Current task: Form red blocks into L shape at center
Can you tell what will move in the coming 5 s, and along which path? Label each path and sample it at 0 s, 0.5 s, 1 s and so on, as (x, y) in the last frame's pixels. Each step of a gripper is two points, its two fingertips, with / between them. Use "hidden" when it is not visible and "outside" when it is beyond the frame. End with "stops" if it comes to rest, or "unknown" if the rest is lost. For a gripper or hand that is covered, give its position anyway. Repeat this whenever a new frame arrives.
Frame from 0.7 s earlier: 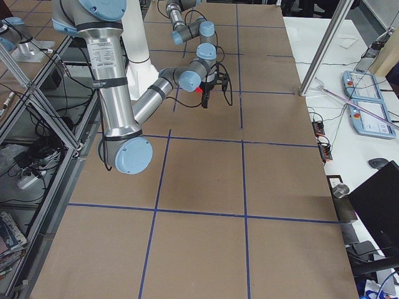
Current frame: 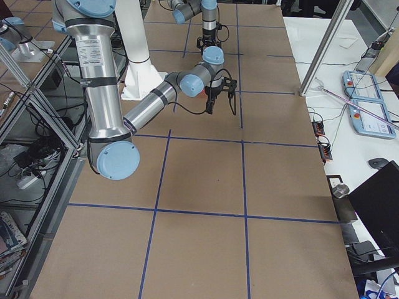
robot's left gripper: (201, 56)/(214, 59) (207, 40)/(216, 45) (210, 21)/(214, 27) (217, 5)/(217, 12) outside/(219, 3) outside stops
robot's right gripper: (214, 99)/(210, 113) (220, 112)/(216, 127) (222, 132)/(220, 149) (222, 153)/(222, 172) (220, 167)/(221, 188) (218, 170)/(219, 191) (218, 173)/(218, 193) (218, 173)/(218, 194) (217, 175)/(218, 196) (212, 177)/(212, 198) (212, 175)/(211, 196)

